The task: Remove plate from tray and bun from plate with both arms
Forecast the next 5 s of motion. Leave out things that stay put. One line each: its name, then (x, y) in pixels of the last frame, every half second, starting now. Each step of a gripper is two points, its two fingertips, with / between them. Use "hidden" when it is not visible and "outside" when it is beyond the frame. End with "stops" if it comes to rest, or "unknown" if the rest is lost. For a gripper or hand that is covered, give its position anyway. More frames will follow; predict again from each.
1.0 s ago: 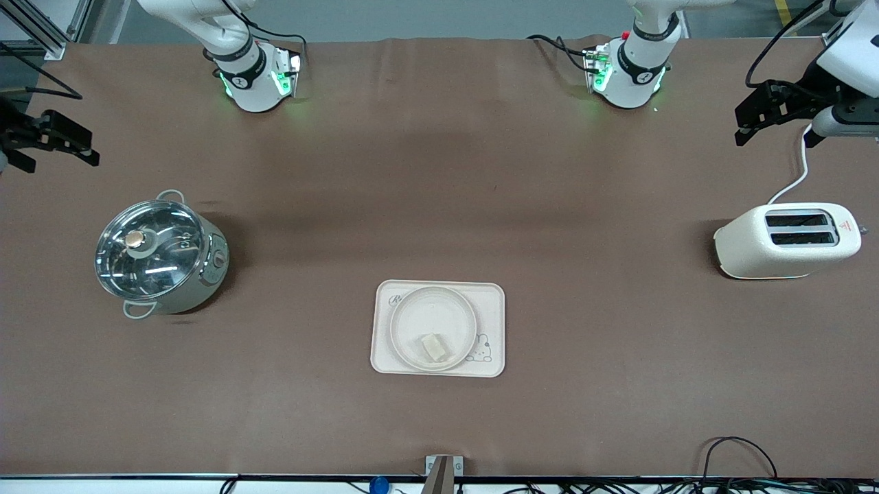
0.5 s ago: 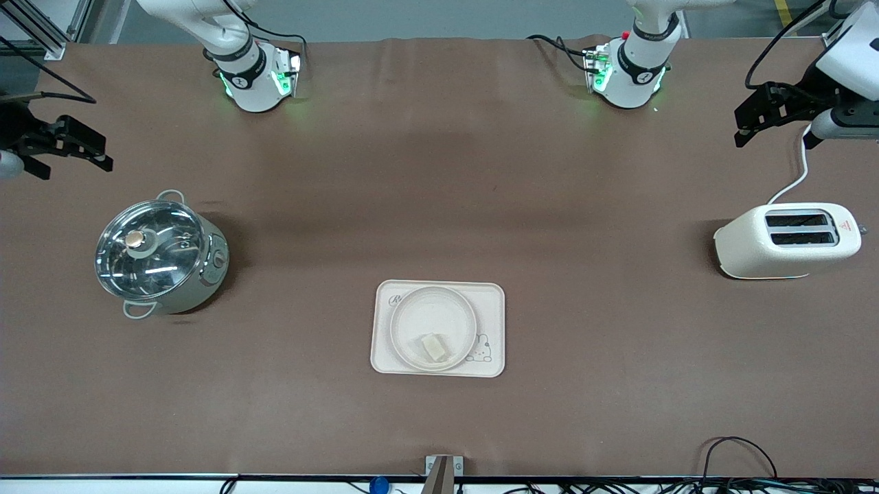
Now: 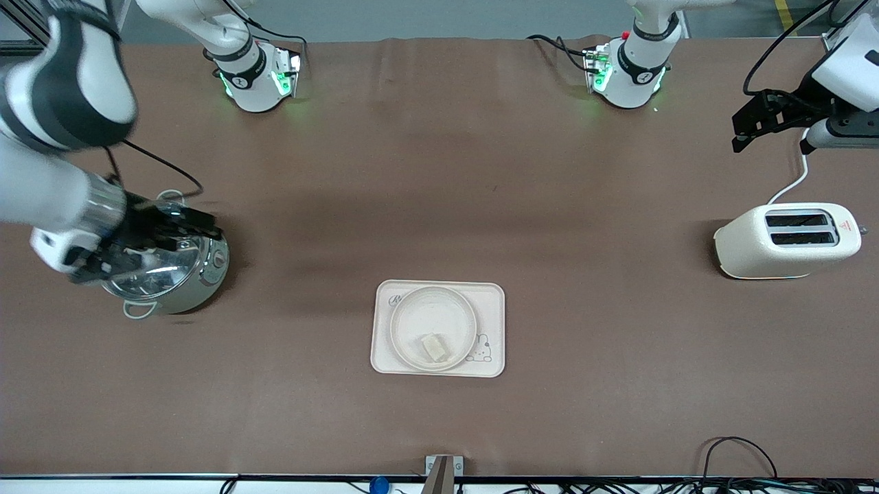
round cream plate: (434, 328) (434, 328) (434, 328) (434, 320) (434, 289) (434, 258) (434, 232) stops
small white bun: (434, 347) (434, 347) (434, 347) (435, 339) (437, 306) (440, 273) (442, 246) (442, 242) (439, 242) (437, 243) hidden
robot's left gripper: (737, 148)/(800, 149) (735, 151)/(797, 152) (732, 155)/(794, 156) (731, 156)/(792, 157) (730, 157)/(791, 158) (728, 157)/(789, 159) (726, 158)/(787, 160) (706, 175)/(764, 174) (659, 205)/(711, 201) (602, 234)/(649, 229) (507, 241)/(548, 229)
robot's right gripper: (180, 246)/(220, 236) (308, 287)/(342, 280) (374, 309)/(405, 305) (387, 326)/(407, 324) (398, 331)/(399, 330) (398, 306)/(400, 306) (394, 237)/(395, 236) (395, 238)/(397, 237) (387, 244)/(402, 238) (356, 273)/(388, 263) (238, 276)/(273, 269)

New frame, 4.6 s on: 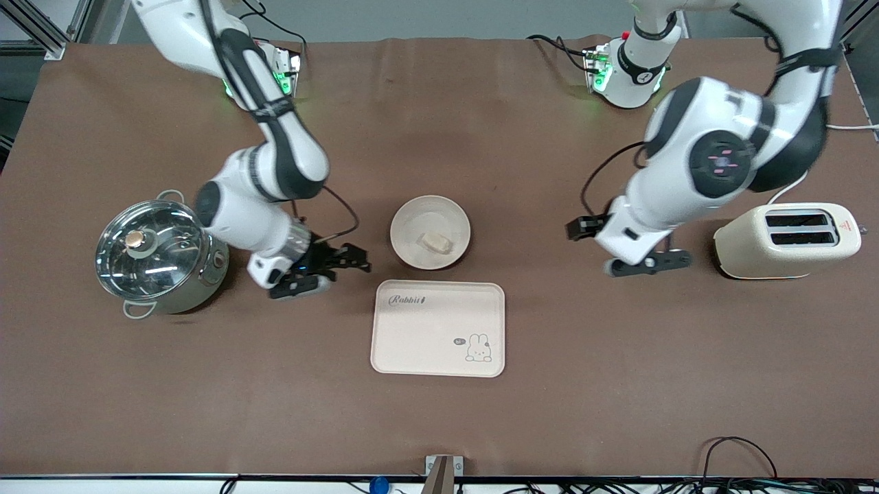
small white bun: (437, 243) hidden hidden hidden hidden hidden hidden hidden hidden (622, 305) (622, 305)
robot's left gripper: (578, 237)/(624, 230) (491, 244)/(530, 229) (442, 251)/(472, 228) (427, 252)/(450, 226) (425, 251)/(444, 225) (430, 251)/(441, 234) (447, 259)/(456, 245) (486, 274)/(494, 262) (595, 309)/(602, 296) (615, 321)/(626, 301) (610, 329)/(631, 299)
robot's right gripper: (337, 277)/(369, 268) (203, 271)/(238, 265) (79, 229)/(122, 225) (37, 202)/(87, 200) (52, 203)/(105, 201) (40, 199)/(93, 199) (21, 196)/(75, 198) (20, 195)/(73, 197) (25, 196)/(78, 197) (31, 196)/(84, 197) (52, 196)/(105, 196)

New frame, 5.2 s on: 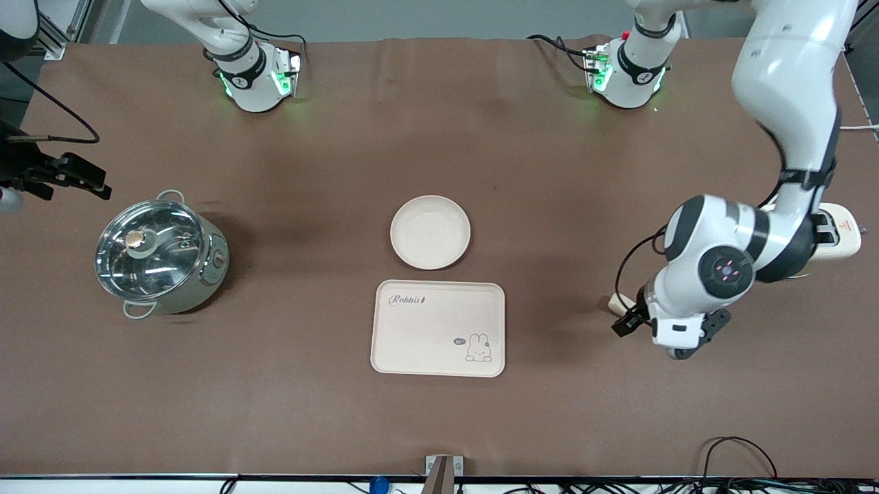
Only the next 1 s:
robot's left gripper: (621, 326)/(650, 300) (686, 302)/(734, 286) (716, 224)/(778, 218)
robot's right gripper: (53, 195)/(106, 194) (38, 187)/(94, 187) (34, 183)/(90, 183)

